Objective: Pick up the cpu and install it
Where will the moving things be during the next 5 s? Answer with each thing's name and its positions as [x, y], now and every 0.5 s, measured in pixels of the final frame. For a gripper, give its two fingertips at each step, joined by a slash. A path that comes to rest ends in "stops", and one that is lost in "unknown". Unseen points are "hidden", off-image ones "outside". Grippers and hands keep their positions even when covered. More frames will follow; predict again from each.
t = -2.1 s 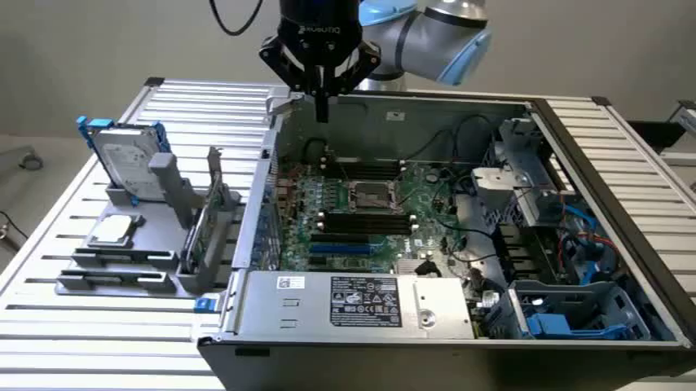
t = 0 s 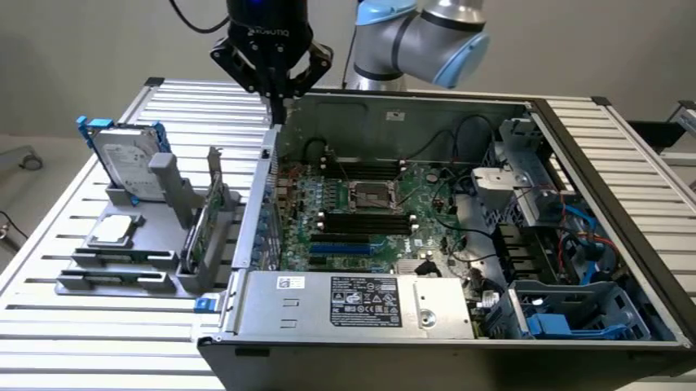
gripper: [282, 122]/[281, 122] [262, 123]/[262, 123] [243, 124]/[242, 124] [223, 124]/[223, 124] [204, 125]/[204, 125] [186, 126]/[185, 126] [168, 127]/[167, 127] [151, 129]/[151, 129] [135, 132]/[134, 132] [119, 134]/[118, 134] [103, 137]/[103, 137]

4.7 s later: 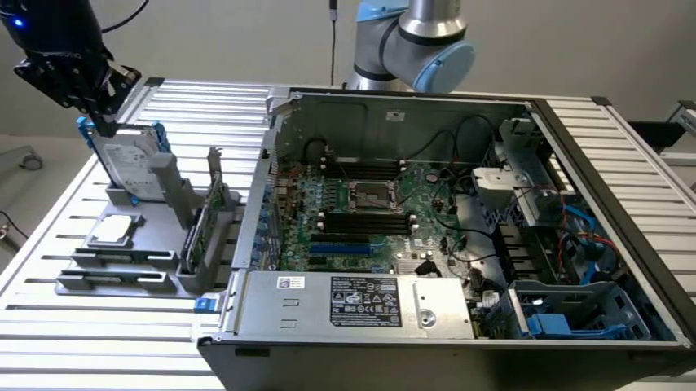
gripper: [112, 136]/[112, 136] [97, 138]/[96, 138] [82, 140]/[82, 140] [82, 140]/[81, 140] [82, 140]/[81, 140] [82, 140]/[81, 140] [89, 141]/[73, 139] [93, 142]/[61, 138] [97, 146]/[54, 142] [99, 151]/[56, 148] [101, 158]/[58, 155]

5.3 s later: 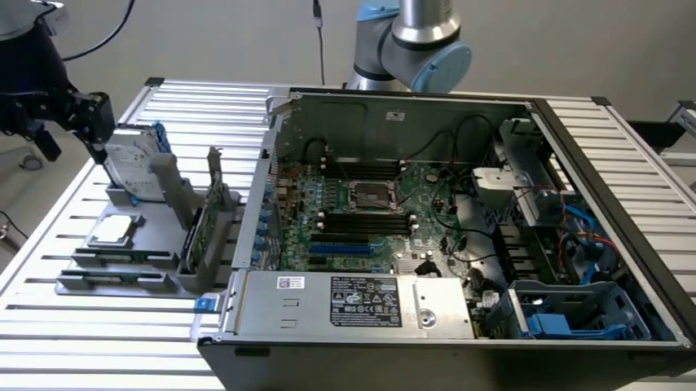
gripper: [102, 162]/[59, 160] [103, 170]/[60, 168] [104, 179]/[61, 176] [105, 185]/[63, 183] [108, 190]/[66, 187] [111, 194]/[70, 192] [114, 198]/[73, 196] [117, 203]/[77, 201] [119, 207]/[80, 205] [122, 211]/[83, 209] [124, 215]/[86, 213]

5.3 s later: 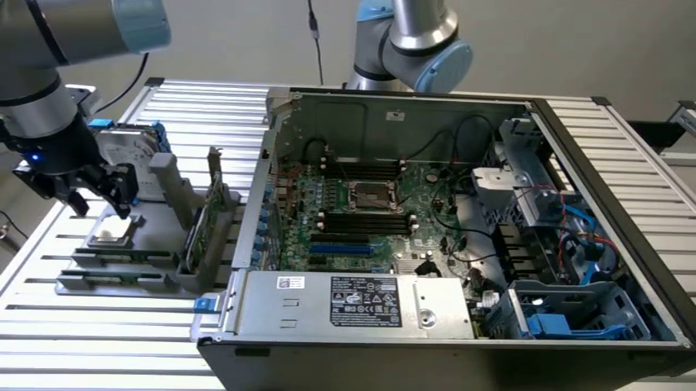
gripper: [125, 217]/[87, 215] [128, 221]/[90, 219] [131, 224]/[94, 222] [131, 224]/[94, 223] [133, 226]/[96, 224] [133, 228]/[97, 226] [132, 229]/[96, 227] [133, 230]/[97, 228] stops

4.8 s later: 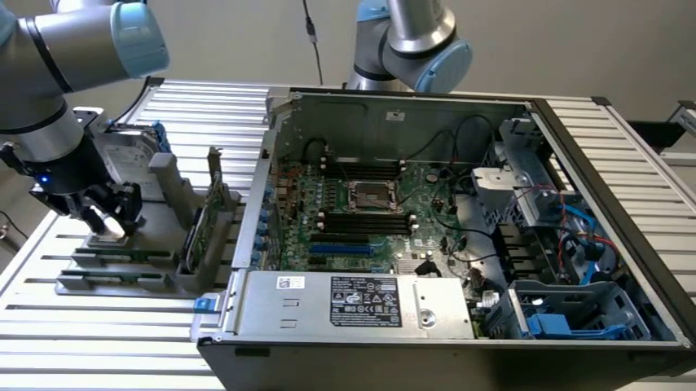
silver square CPU: [112, 228] [112, 227] [110, 224] [104, 216] [98, 208] [93, 200] [89, 191] [92, 181] [95, 171] [98, 161] [105, 152]
gripper: [131, 232]/[101, 230] [131, 232]/[102, 230] [130, 230]/[101, 229] [126, 224]/[96, 222] [120, 215]/[90, 213] [113, 205]/[82, 203] [109, 194]/[77, 193] [109, 184]/[76, 182] [113, 174]/[80, 172] [119, 165]/[85, 163] [126, 154]/[91, 152]

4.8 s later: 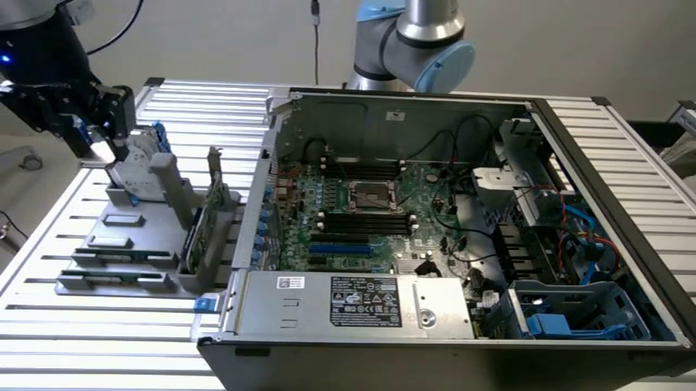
silver square CPU: [100, 155] [111, 147] [123, 139] [134, 131] [147, 124] [165, 122] [183, 120] [203, 120] [222, 119] [242, 118] [261, 117]
gripper: [123, 158]/[89, 156] [131, 149]/[96, 147] [142, 141]/[107, 139] [156, 134]/[120, 132] [172, 127]/[135, 125] [189, 124]/[153, 122] [208, 124]/[171, 121] [227, 123]/[191, 121] [246, 123]/[209, 120] [264, 122]/[228, 120] [283, 121]/[247, 119]

